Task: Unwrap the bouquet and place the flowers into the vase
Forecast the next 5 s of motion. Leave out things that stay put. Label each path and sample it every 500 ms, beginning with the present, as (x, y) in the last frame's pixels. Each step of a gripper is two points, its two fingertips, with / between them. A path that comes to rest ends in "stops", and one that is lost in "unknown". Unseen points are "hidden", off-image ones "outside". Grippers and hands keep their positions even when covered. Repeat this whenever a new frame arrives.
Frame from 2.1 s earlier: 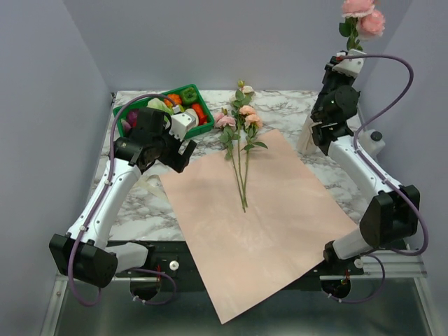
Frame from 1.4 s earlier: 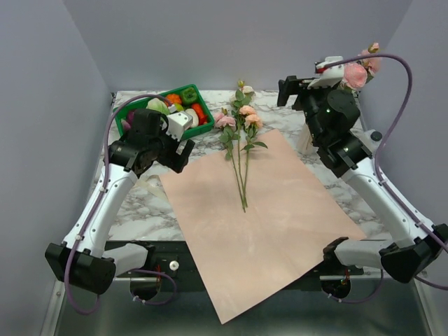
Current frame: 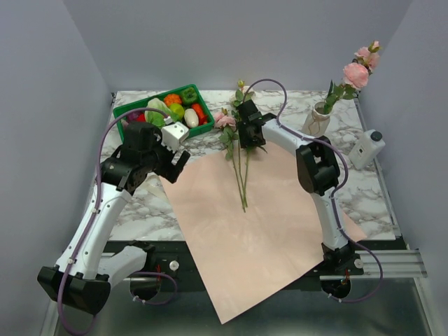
peach rose stem: (249, 146) (258, 128) (304, 81) (349, 46) (352, 53) (326, 81) stops
robot's right gripper: (245, 147)/(256, 146) (255, 141)/(255, 141) (286, 75)/(286, 75) (353, 31)/(353, 31) (356, 35)/(356, 35) (323, 62)/(347, 66) (283, 68)/(310, 67) (237, 134)/(253, 129) (231, 138)/(244, 135) (224, 143)/(238, 140) (222, 148)/(234, 146)

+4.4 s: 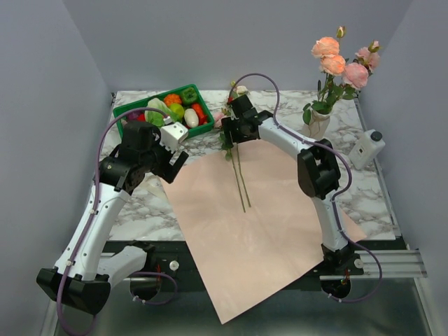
pink rose stem: (230, 149) (231, 149) (232, 149) (233, 149) (300, 74) (339, 45) (347, 49) (343, 59) (332, 76) (325, 87) (325, 87)
robot's right gripper: (226, 145)/(239, 141) (222, 147)/(234, 144) (220, 151)/(228, 149) (227, 146)/(227, 146) (282, 47)/(282, 47) (342, 27)/(342, 27) (352, 30)/(352, 30) (334, 44)/(349, 46) (305, 69)/(334, 71) (232, 103)/(255, 96) (224, 128)/(242, 124)

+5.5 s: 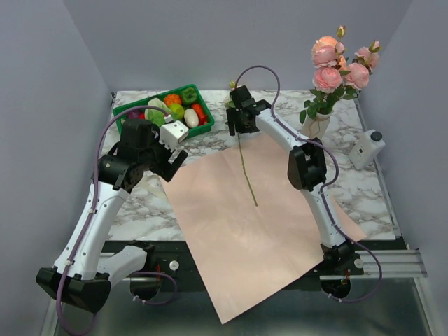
white rose stem: (240, 133) (240, 133) (240, 133) (239, 135) (242, 109) (268, 48) (348, 22) (376, 33) (392, 33) (392, 35) (371, 41)
robot's right gripper: (233, 135)/(249, 133) (236, 139)/(250, 136) (235, 144)/(247, 141) (239, 146)/(240, 145) (240, 139)/(240, 139) (262, 61)/(262, 61) (354, 31)/(354, 31) (372, 37)/(372, 37) (390, 35)/(390, 35) (398, 35)/(398, 35) (363, 43)/(363, 43)

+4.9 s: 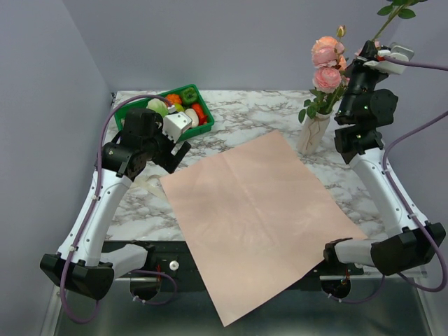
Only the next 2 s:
white rose stem: (376, 37) (355, 54) (356, 63) stops
robot's right gripper: (371, 40)/(371, 40) (346, 58)/(346, 58) (312, 86)/(340, 91) (277, 123)/(303, 123) (276, 138)/(301, 136)

